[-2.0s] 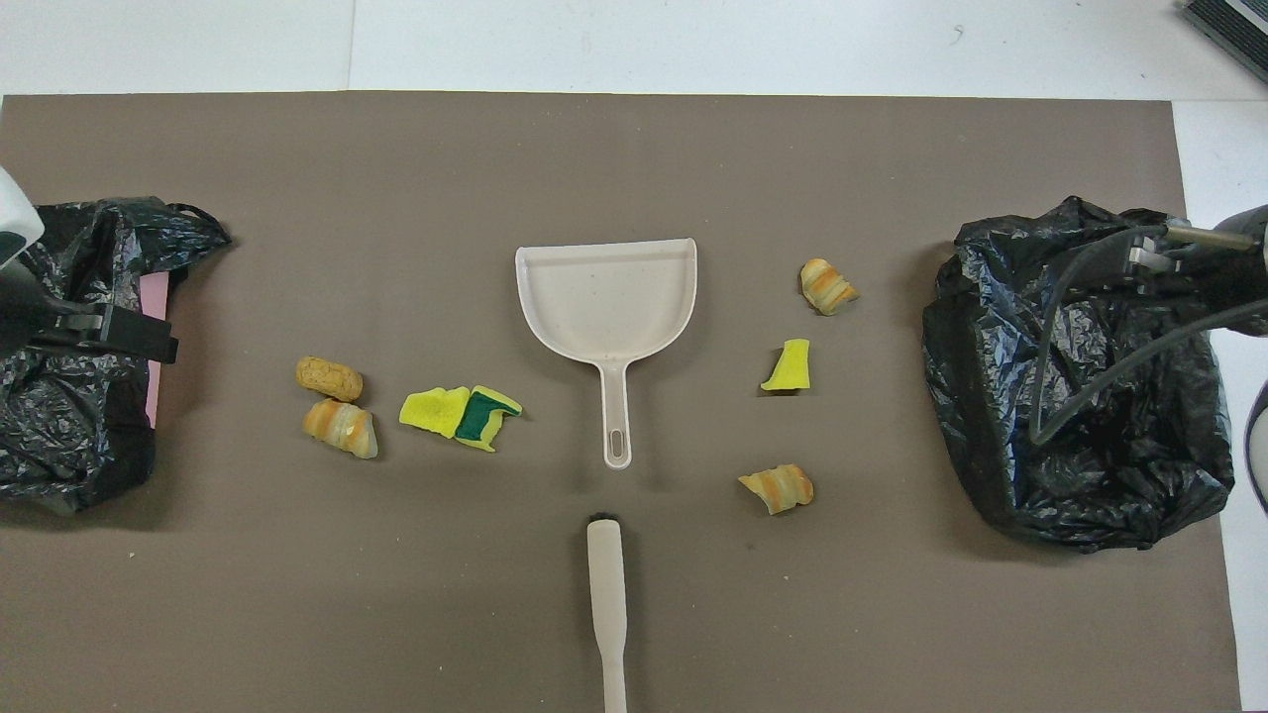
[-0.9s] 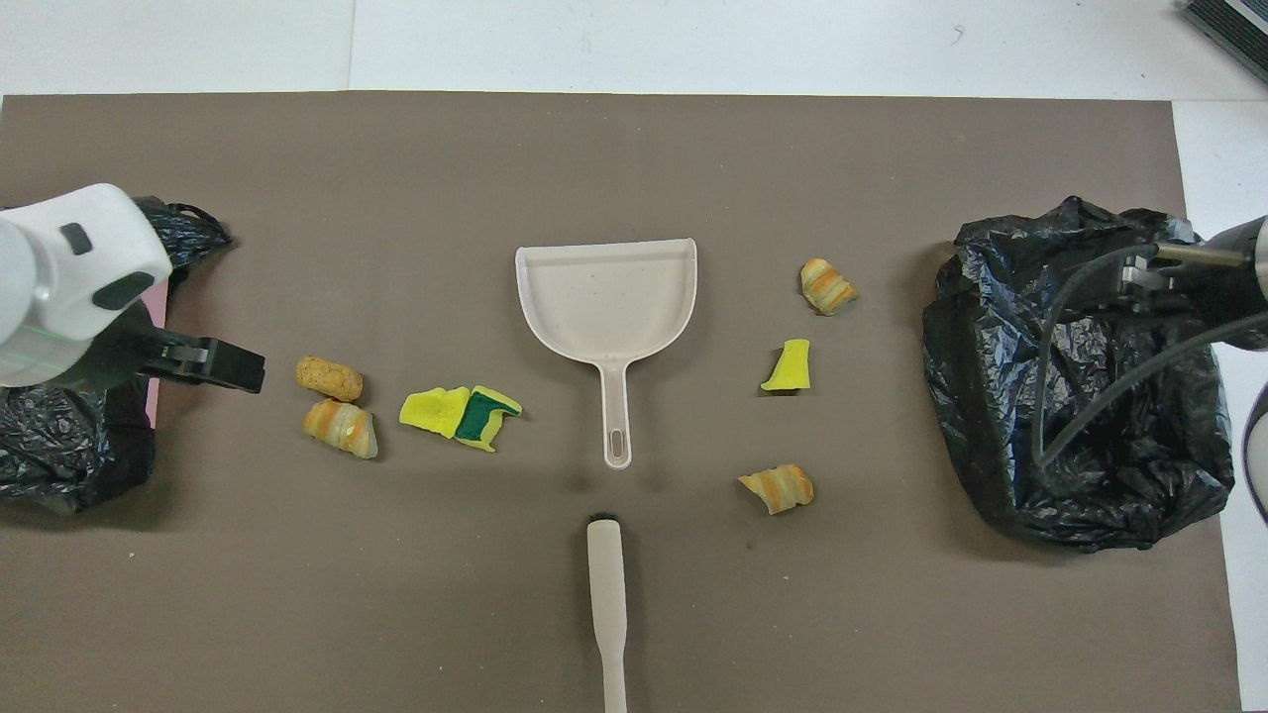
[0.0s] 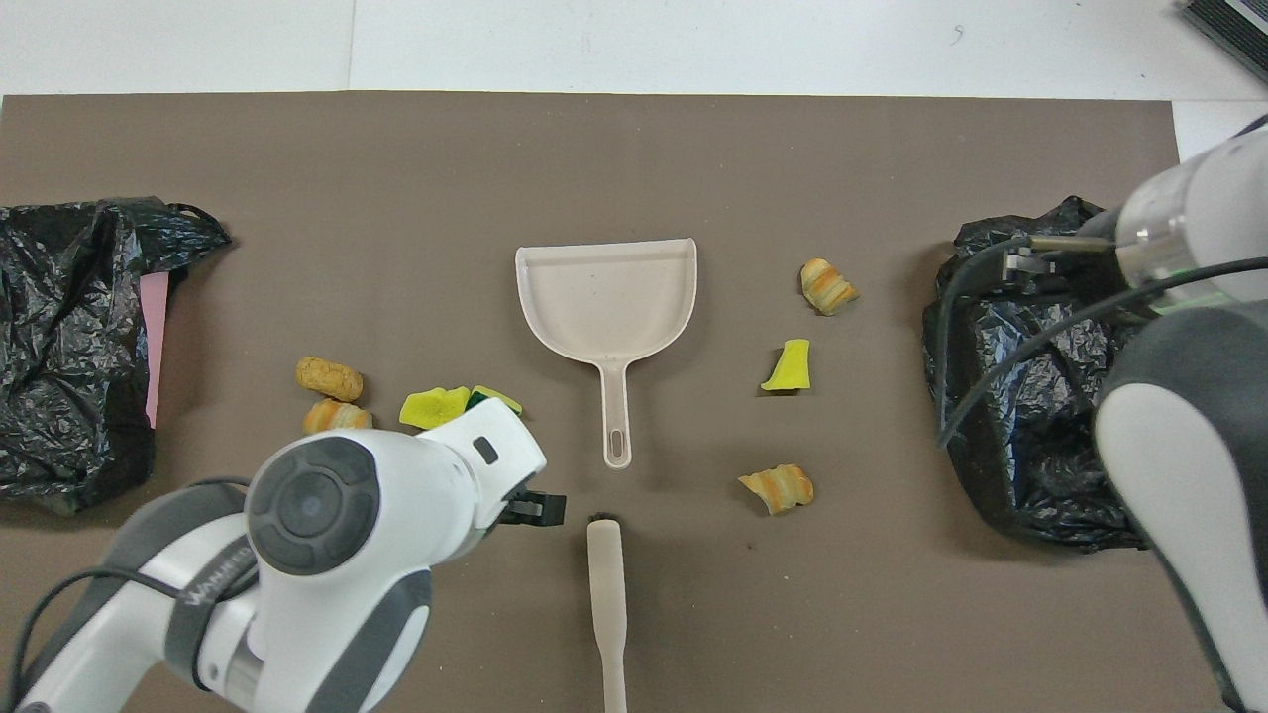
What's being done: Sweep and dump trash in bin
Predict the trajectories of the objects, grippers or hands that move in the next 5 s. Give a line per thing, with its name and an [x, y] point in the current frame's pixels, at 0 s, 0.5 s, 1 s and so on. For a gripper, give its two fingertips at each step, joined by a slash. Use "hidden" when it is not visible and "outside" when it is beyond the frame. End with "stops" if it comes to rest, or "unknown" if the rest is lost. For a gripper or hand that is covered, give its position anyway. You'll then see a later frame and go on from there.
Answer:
beige dustpan: [608, 337] [608, 337] [608, 337] [608, 337] [608, 337] [608, 336] [610, 330] [613, 305] [626, 305] [638, 342] [645, 381]
beige hand brush: [608, 626] [608, 626] [608, 626] [611, 626] [598, 620] [536, 590] [448, 510] [345, 443] [256, 428] [279, 453] [346, 451]
brown oval nugget: [329, 376] [329, 376] [329, 376] [329, 376] [329, 376] [329, 376] [329, 376] [329, 376] [329, 376] [329, 376] [393, 375]
large striped croissant piece: [341, 426] [341, 426] [341, 426] [341, 426] [341, 426] [341, 426] [341, 426] [341, 426] [341, 426] [341, 426] [401, 427]
robot's left gripper: [540, 501]/[457, 491] [628, 622]/[550, 610] [652, 704]/[575, 693] [631, 697]/[596, 694] [610, 688]/[589, 687] [548, 640]/[526, 640] [463, 556]/[440, 557] [357, 485]/[334, 488] [270, 471]/[248, 476] [292, 493]/[271, 497] [359, 488]/[338, 492]
robot's right gripper: [1068, 303]/[962, 293] [836, 302]/[747, 299] [707, 346]/[628, 350] [650, 367]/[576, 375] [648, 382]/[581, 390] [637, 393]/[598, 398] [631, 392]/[607, 394] [656, 368]/[633, 378] [711, 334]/[698, 355] [721, 331]/[718, 356] [718, 370]/[720, 394]

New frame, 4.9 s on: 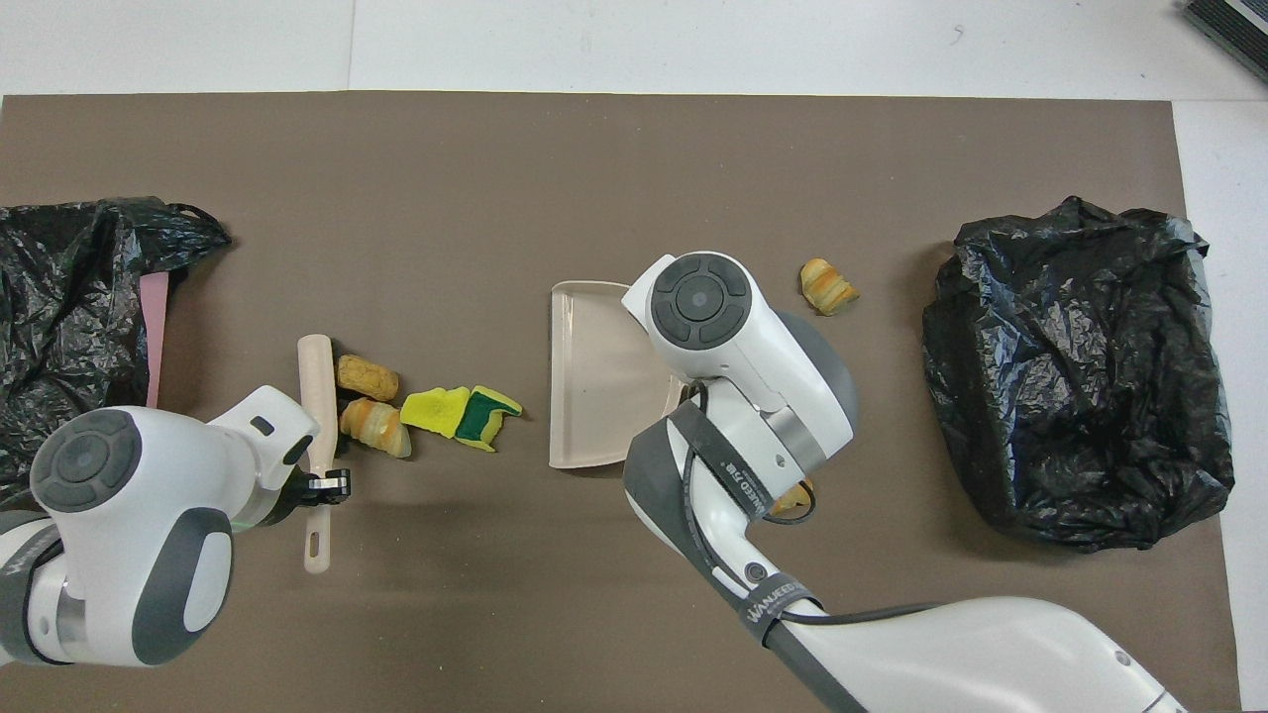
beige dustpan: [644, 374] [650, 402] [650, 402] [646, 398] [651, 378] [763, 303] [932, 296] [1075, 319] [1139, 362] [1149, 390] [1141, 384]
beige hand brush: [317, 452] [428, 448] [560, 463] [540, 437] [474, 428] [523, 510] [554, 556] [569, 574] stops
brown oval nugget: [367, 376] [468, 372] [596, 370] [591, 365] [598, 346] [708, 269] [884, 261] [1038, 283] [1124, 324] [1147, 350] [1130, 339]
large striped croissant piece: [374, 426] [476, 432] [600, 462] [604, 454] [604, 435] [707, 368] [865, 365] [1000, 382] [1066, 395] [1078, 390] [1045, 371]
yellow sponge chunk: [434, 410] [529, 410] [633, 435] [642, 423] [646, 405] [757, 337] [930, 341] [1074, 371] [1138, 407] [1145, 418] [1120, 397]
green and yellow sponge chunk: [485, 418] [581, 404] [644, 385] [646, 371] [651, 354] [765, 281] [942, 284] [1094, 319] [1170, 372] [1187, 404] [1177, 389]
robot's left gripper: [334, 491]/[312, 494] [448, 485]/[428, 489] [575, 504]/[555, 505] [561, 476]/[540, 480] [490, 470]/[469, 475] [544, 554]/[522, 558] [589, 616]/[568, 619] [587, 569]/[523, 585] [507, 457]/[428, 471] [396, 379]/[313, 388] [268, 336]/[177, 338]
robot's right gripper: [717, 356]/[717, 380] [724, 381]/[725, 405] [725, 381]/[727, 405] [723, 375]/[724, 400] [728, 358]/[728, 382] [862, 290]/[861, 317] [1064, 289]/[1059, 319] [1224, 362]/[1213, 390] outside outside/[1259, 489] outside/[1261, 465]

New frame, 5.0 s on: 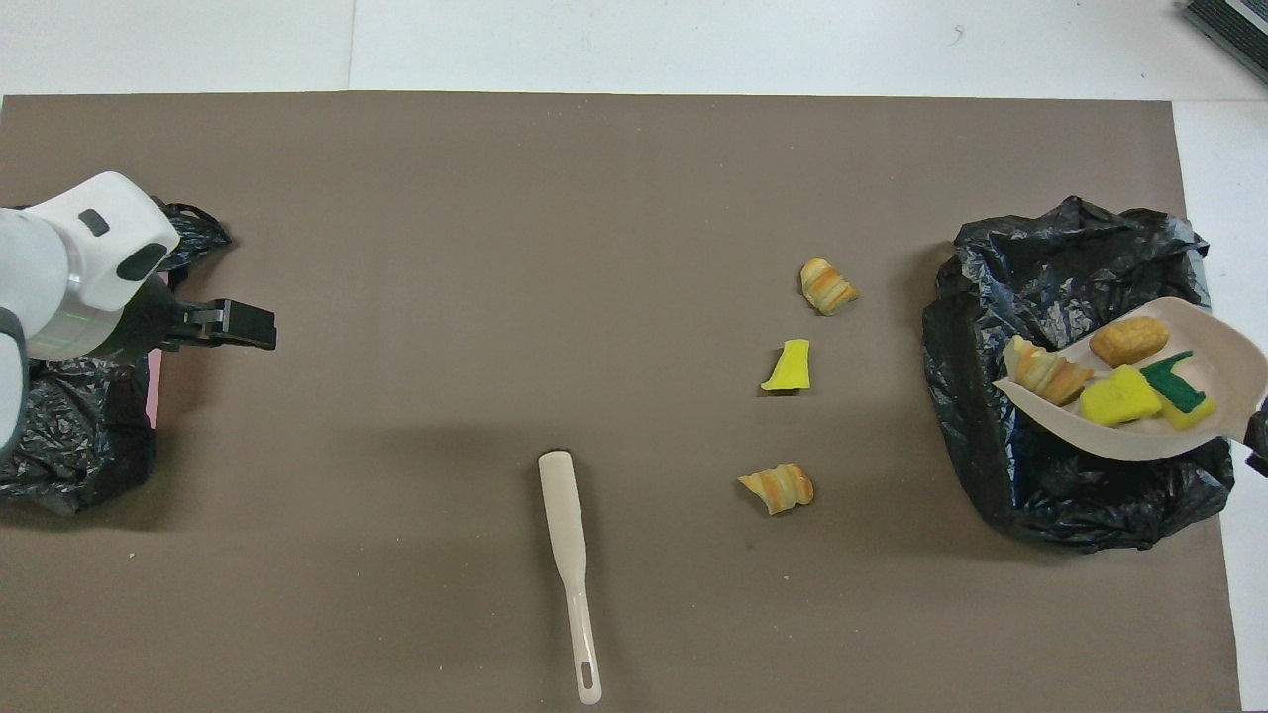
beige dustpan: [1141, 384] [1160, 386] [1174, 389] [1190, 382] [1199, 374] [1196, 368] [1093, 295] [948, 217] [783, 217] [643, 245] [571, 288]
brown oval nugget: [1129, 339] [1107, 318] [1102, 297] [1102, 292] hidden hidden hidden hidden [1102, 291] stops
large striped croissant piece: [1044, 370] [1037, 306] [1035, 300] [1034, 301] [1034, 301] [1034, 301] hidden hidden [1034, 301] stops
yellow sponge chunk: [1119, 396] [1106, 379] [1113, 383] [1061, 397] [1065, 444] [1070, 456] stops
green and yellow sponge chunk: [1177, 388] [1196, 385] [1192, 368] [1218, 350] [1104, 340] [1076, 339] hidden hidden [1078, 339] stops
robot's left gripper: [266, 336]/[175, 337] [208, 334]/[111, 334] [157, 343]/[49, 339] [153, 356]/[45, 346] [152, 356]/[44, 346] [151, 356]/[43, 346] [153, 356]/[45, 345] [167, 357]/[60, 344] [165, 356]/[58, 343] [149, 355]/[40, 345] [149, 355]/[40, 345]
robot's right gripper: outside/[1263, 464] outside outside outside outside outside [1254, 296]/[1230, 326] [1048, 271]/[1018, 290] [826, 287]/[797, 295] [661, 319]/[635, 321] [586, 353]/[561, 355]

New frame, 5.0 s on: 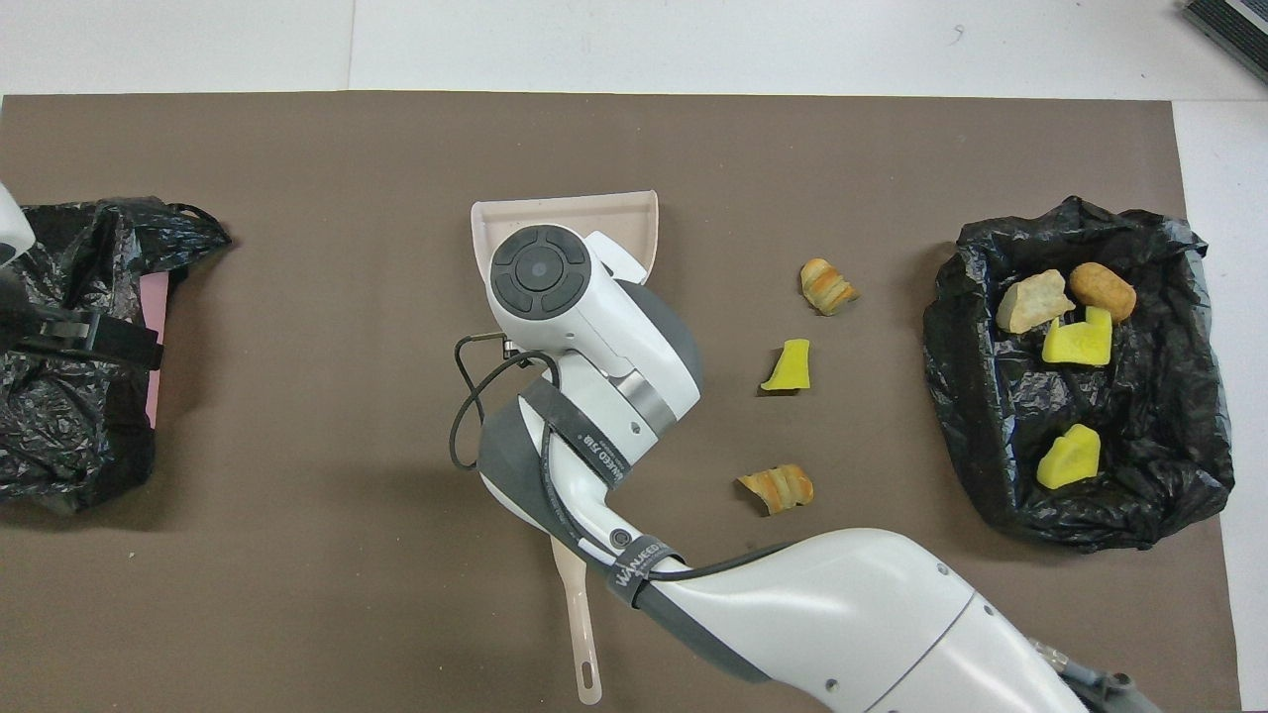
beige dustpan: [569, 289] [558, 299] [553, 303] [553, 303] [553, 303] [553, 303] [553, 303] [538, 283] [490, 250] [432, 262] [408, 332]
beige hand brush: [571, 574] [571, 574] [571, 574] [571, 574] [571, 574] [571, 574] [570, 575] [577, 575] [640, 572] [751, 570] [810, 570]
robot's left gripper: [149, 355]/[40, 345] [164, 348]/[56, 335] [171, 344]/[63, 330] [260, 308]/[165, 289] [432, 309]/[347, 292] [559, 362]/[484, 349] [593, 390]/[526, 382] [551, 360]/[526, 357] [450, 324]/[425, 313] [338, 327]/[323, 304] [293, 352]/[292, 325]
robot's right gripper: [585, 353]/[561, 355] [572, 362]/[548, 365] [578, 355]/[528, 358] [593, 455]/[522, 462] [624, 574]/[545, 588] [617, 612]/[548, 630] [611, 621]/[556, 635] [592, 626]/[571, 631] [658, 639]/[635, 642] [749, 639]/[726, 631] [797, 624]/[777, 614]

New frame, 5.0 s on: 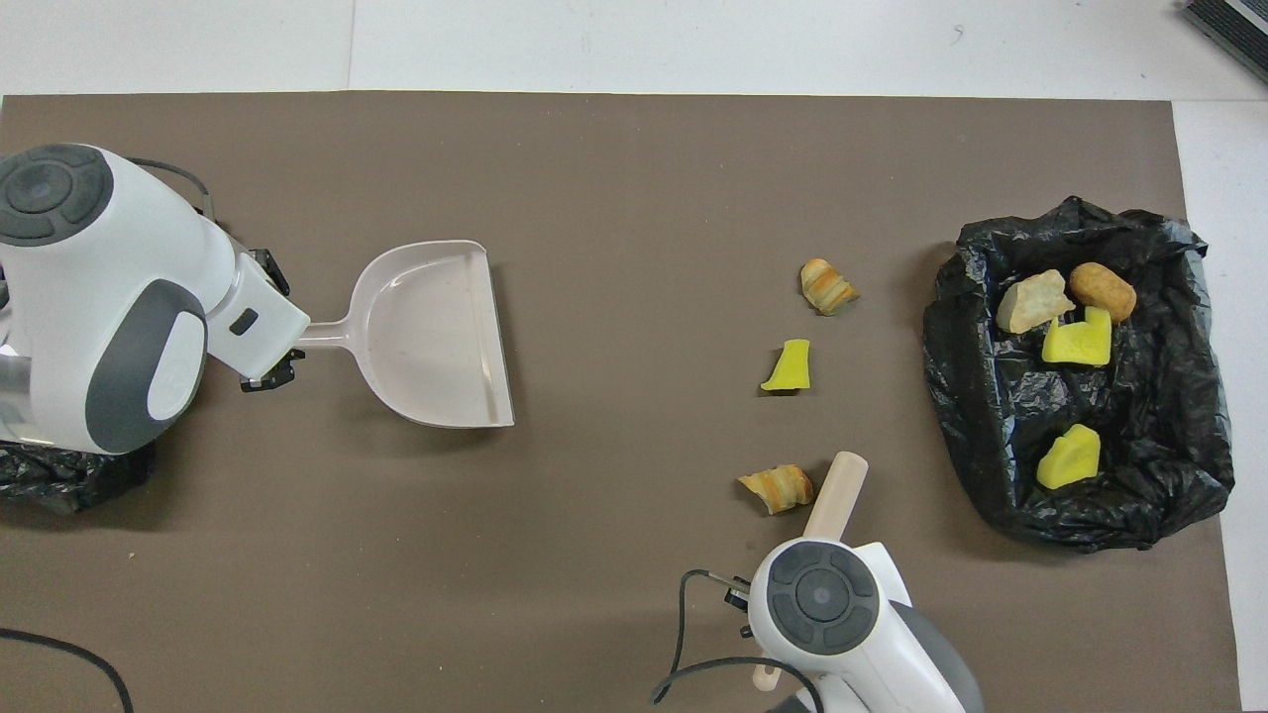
beige dustpan: [408, 335] [457, 365] [506, 395] [549, 412] [554, 411] [543, 401] [543, 398] [557, 397] stops
beige hand brush: [810, 570] [763, 512] [715, 454] [664, 444] [607, 463] [687, 388] [806, 323] [838, 331] [841, 347] [733, 387] [667, 411]
curved striped croissant piece: [777, 487] [742, 448] [707, 409] [652, 393] [574, 405] [569, 393] [571, 390] [580, 389] [586, 388] [586, 388] [571, 392]
small striped croissant piece: [826, 285] [826, 285] [826, 285] [826, 285] [826, 285] [826, 285] hidden hidden [806, 291] [698, 333] [627, 362]
small yellow sponge wedge: [789, 366] [787, 353] [785, 339] [785, 337] [785, 337] [785, 337] [785, 337] [785, 337] [784, 337] [689, 374] [620, 407]
robot's left gripper: [294, 353]/[293, 326] [358, 377]/[360, 351] [406, 408]/[408, 383] [454, 431]/[455, 406] [454, 426]/[455, 401] [443, 419]/[443, 394] [446, 419]/[445, 394] [460, 424]/[457, 399] [468, 432]/[464, 407] stops
robot's right gripper: [797, 624]/[776, 614] [763, 587]/[744, 577] [695, 503]/[677, 493] [645, 498]/[627, 490] [597, 523]/[576, 519] [707, 435]/[686, 436] [850, 369]/[829, 375] [932, 346]/[911, 354] [887, 381]/[867, 386] [766, 426]/[746, 431] [685, 471]/[665, 475]

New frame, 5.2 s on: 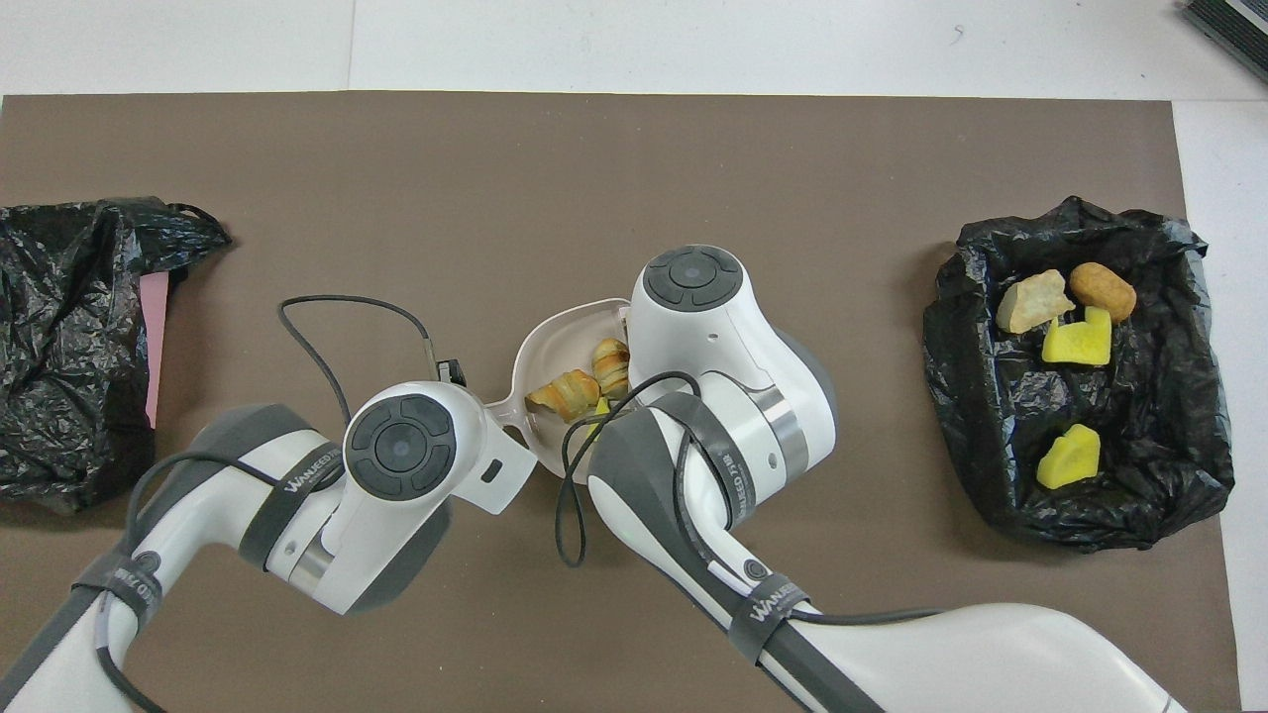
beige dustpan: [565, 394] [520, 358] [464, 326] [451, 324] [450, 325] [448, 325] [427, 315] [352, 278] [168, 295] [30, 327] [5, 341]
beige hand brush: [654, 416] [676, 424] [660, 515] [625, 581] [615, 611] [613, 621] stops
curved striped croissant piece: [565, 394] [520, 362] [461, 329] [448, 326] [452, 327] [452, 327] [431, 318] [356, 285] [183, 297] [26, 323] hidden
small striped croissant piece: [612, 368] [571, 334] [514, 303] [502, 300] [505, 300] [506, 299] [486, 291] [416, 254] [253, 271] [70, 305] [12, 319]
small yellow sponge wedge: [606, 414] [569, 392] [514, 362] [500, 360] [501, 359] [500, 358] [481, 350] [408, 317] [227, 340] [46, 378] hidden
robot's left gripper: [465, 431]/[461, 406] [422, 399]/[417, 374] [363, 356]/[358, 330] [352, 358]/[348, 332] [356, 364]/[350, 337] [358, 371]/[350, 334] [332, 355]/[327, 332] [237, 322]/[231, 297] [36, 324]/[33, 296] outside outside
robot's right gripper: [679, 473]/[658, 477] [708, 473]/[685, 476] [678, 585]/[655, 587] [650, 655]/[628, 657] [627, 694]/[605, 695] [630, 694]/[609, 695] [633, 693]/[606, 696] [629, 669]/[569, 673] [691, 525]/[605, 522] [841, 390]/[746, 388] [970, 355]/[861, 350]

